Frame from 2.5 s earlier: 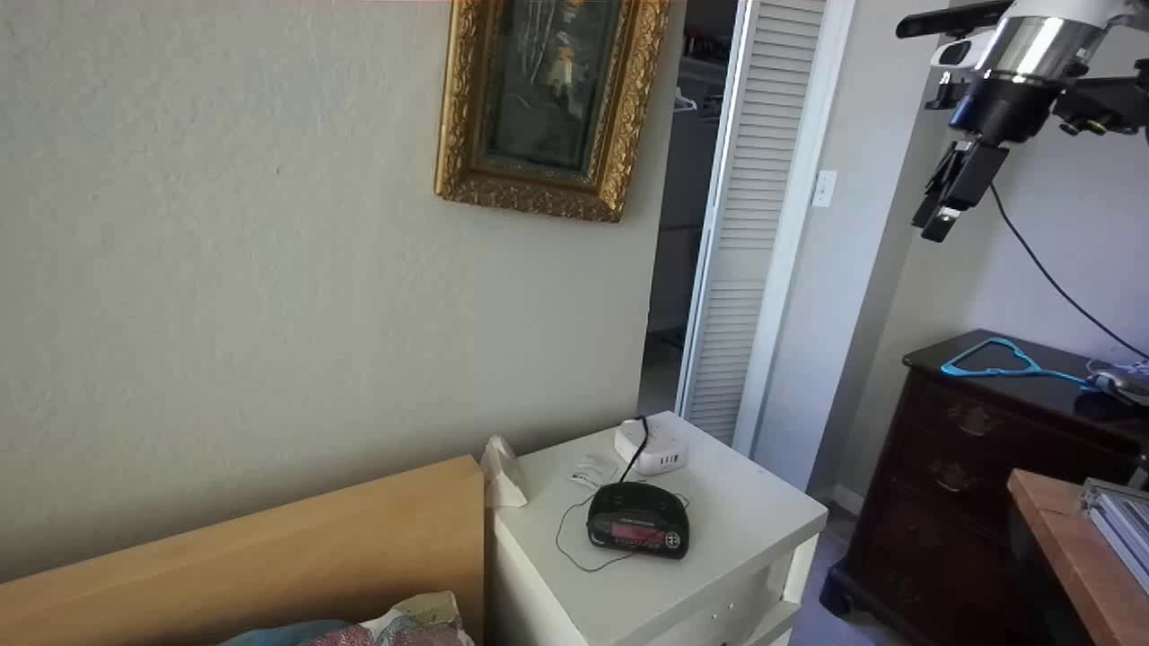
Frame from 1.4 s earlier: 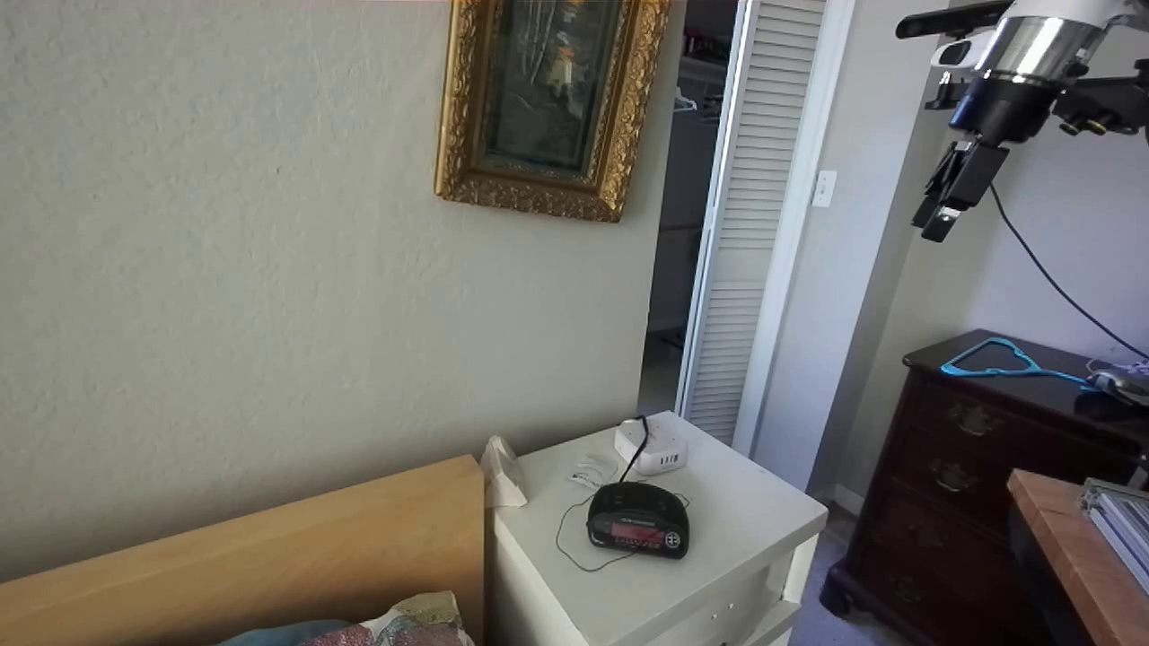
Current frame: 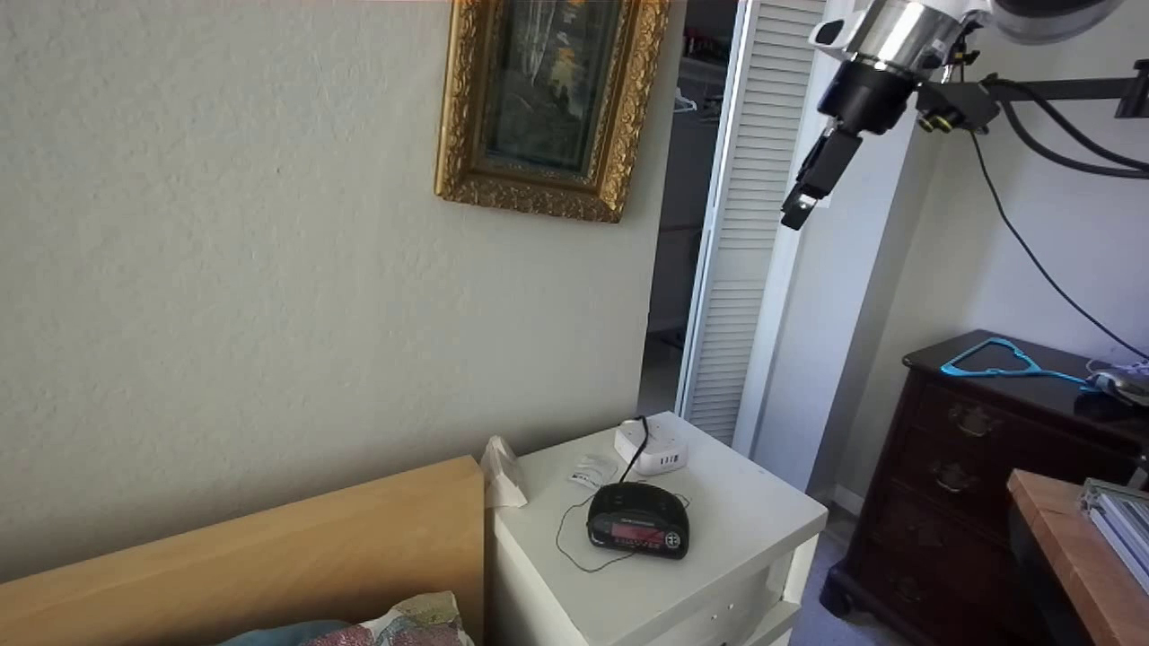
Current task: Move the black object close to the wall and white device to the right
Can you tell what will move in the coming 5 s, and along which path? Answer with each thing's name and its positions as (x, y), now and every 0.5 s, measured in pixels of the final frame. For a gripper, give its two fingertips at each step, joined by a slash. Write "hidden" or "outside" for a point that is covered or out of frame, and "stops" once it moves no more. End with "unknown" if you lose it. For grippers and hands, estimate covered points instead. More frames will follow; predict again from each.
gripper: (788, 214)/(789, 226) (740, 256)/(733, 272) (749, 326)/(744, 348) (754, 398)/(753, 427) (714, 408)/(705, 437) (699, 400)/(686, 428) (680, 403)/(665, 429) (663, 429)/(638, 453) (664, 431)/(629, 452) (672, 443)/(624, 456) (667, 473)/(612, 474)

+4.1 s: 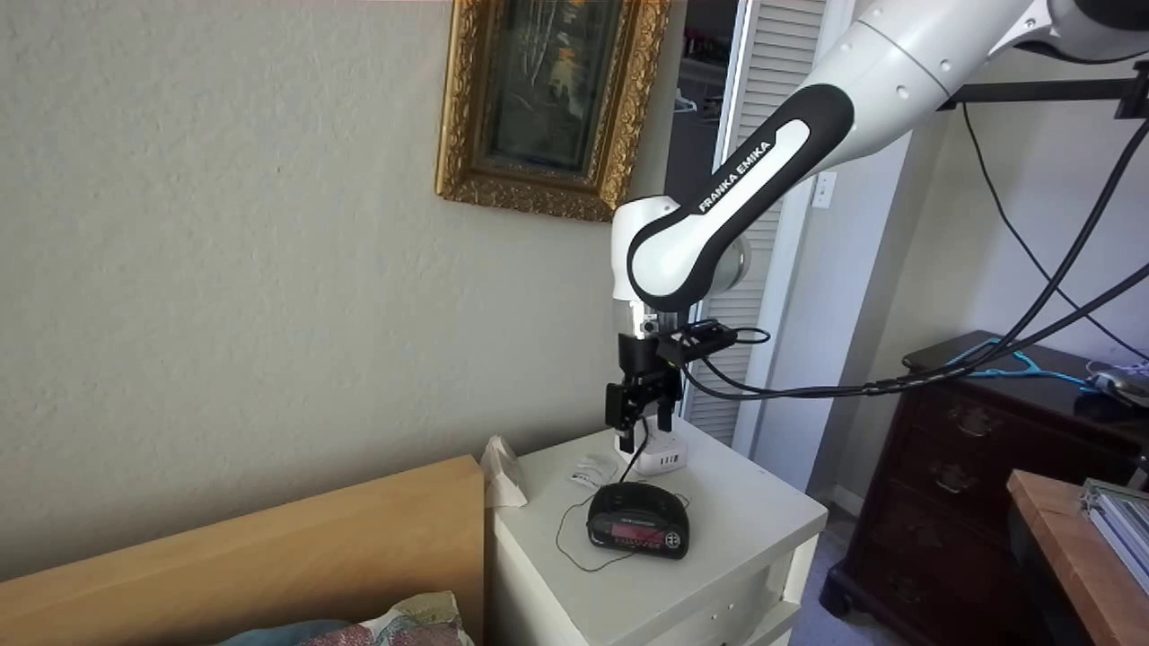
black alarm clock: (637, 520) (637, 520) (637, 520) (637, 520) (637, 520) (637, 520) (637, 520) (636, 517) (631, 506) (624, 500) (620, 499)
gripper: (664, 431)/(630, 451) (673, 447)/(624, 459) (665, 476)/(609, 475) (648, 475)/(592, 468) (653, 475)/(599, 468) (644, 491)/(598, 486) (628, 486)/(595, 481) (613, 480)/(604, 479) (605, 469)/(602, 469) (591, 461)/(589, 461) (585, 465)/(572, 462)

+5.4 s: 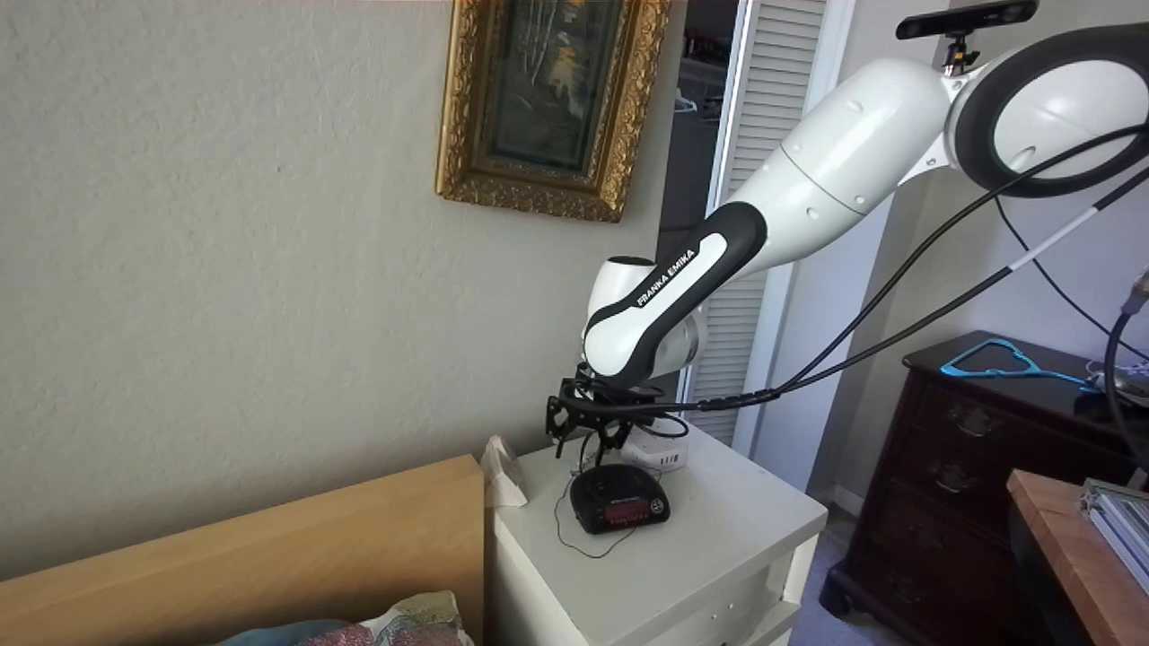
black alarm clock: (619, 499) (619, 499) (619, 499) (617, 498) (611, 496) (601, 490) (593, 482) stops
gripper: (596, 463)/(561, 456) (605, 469)/(566, 462) (598, 477)/(580, 475) (589, 475)/(586, 474) (574, 467)/(572, 467) (563, 470)/(560, 470) (555, 459)/(552, 459) (553, 457)/(550, 458) (568, 459)/(547, 464) (577, 442)/(535, 453) (577, 425)/(532, 433)

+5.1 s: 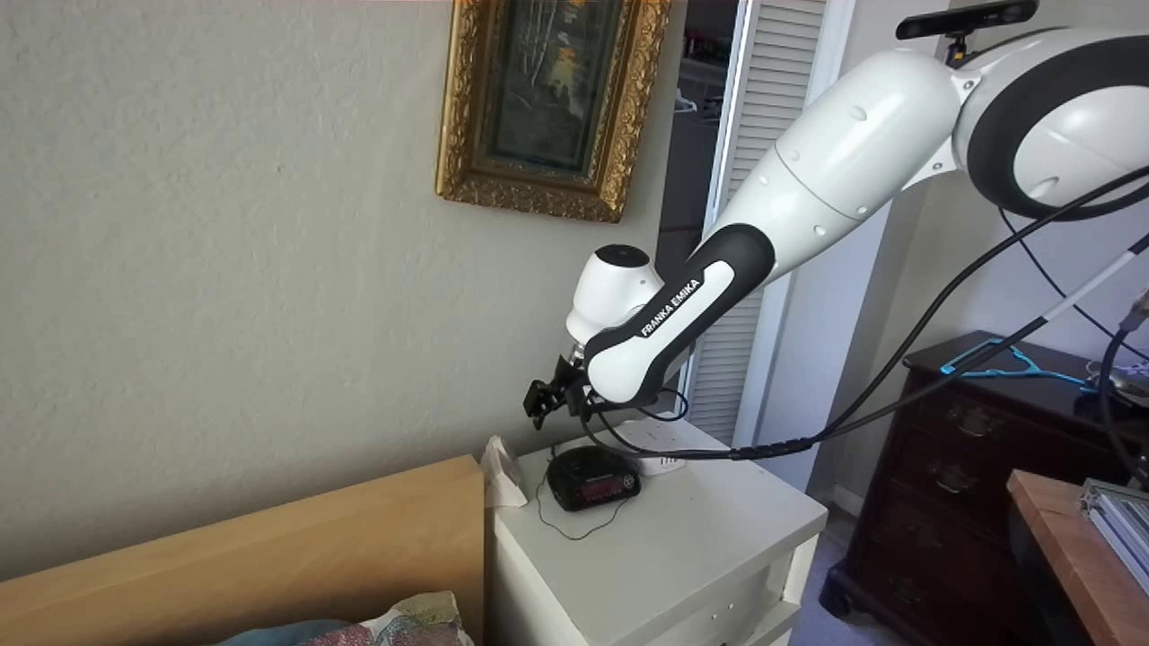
gripper: (583, 419)/(538, 427) (621, 414)/(575, 424) (653, 413)/(608, 426) (651, 427)/(621, 436) (634, 442)/(628, 444) (628, 445)/(627, 446) (623, 446)/(623, 446) (620, 448)/(619, 448) (621, 452)/(620, 452) (628, 448)/(628, 448) (639, 446)/(639, 446)

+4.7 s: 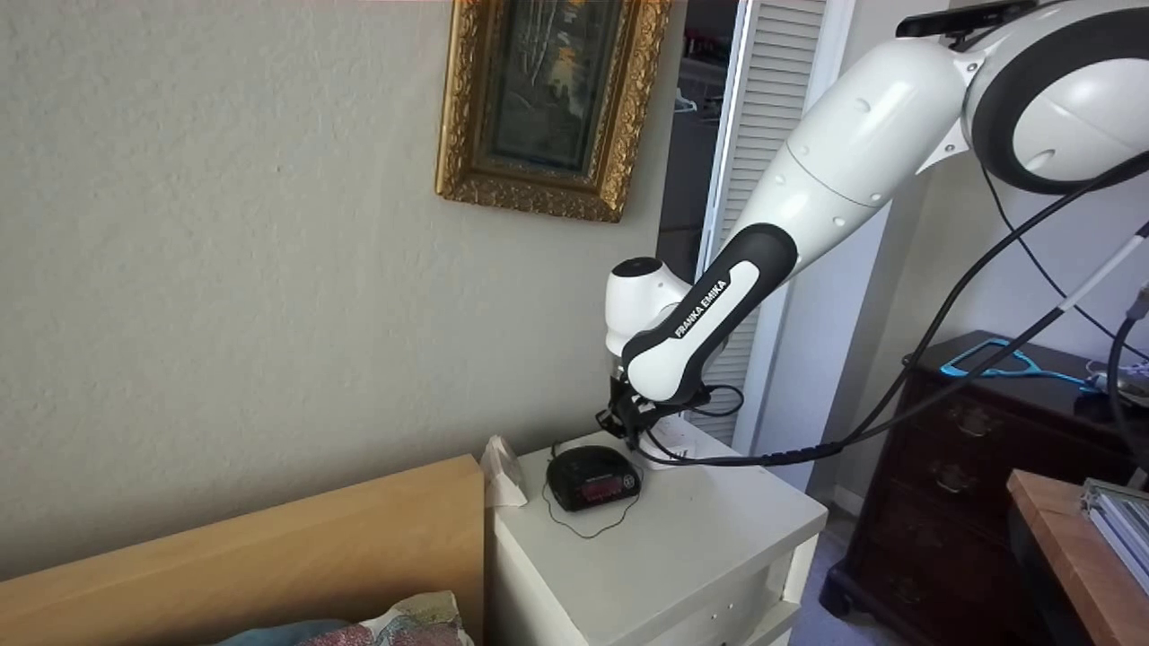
gripper: (632, 447)/(632, 447) (643, 445)/(642, 446) (651, 443)/(651, 443) (658, 441)/(658, 441) (647, 460)/(646, 460) (658, 461)/(658, 461) (694, 455)/(694, 455) (715, 452)/(714, 452) (713, 450)/(713, 450) (711, 450)/(711, 450) (702, 448)/(701, 448)

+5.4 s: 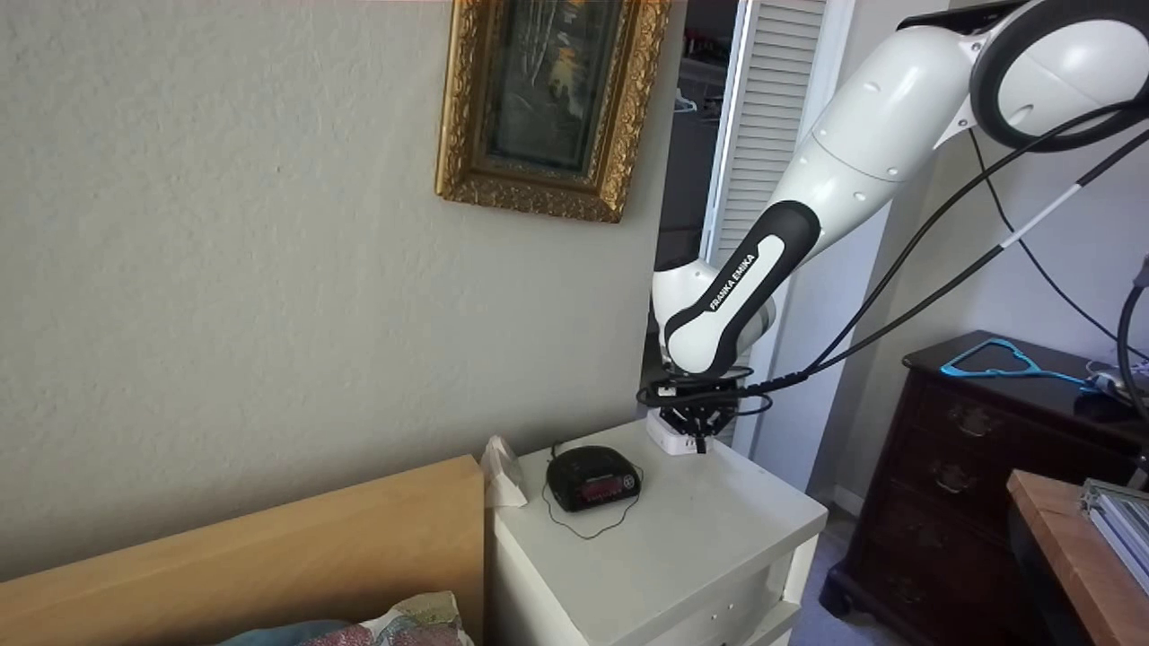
gripper: (703, 450)/(702, 450) (705, 449)/(704, 449) (700, 442)/(699, 442) (696, 443)/(696, 443) (685, 457)/(684, 457) (658, 455)/(658, 455) (647, 451)/(647, 450) (640, 444)/(640, 444) (648, 435)/(647, 435) stops

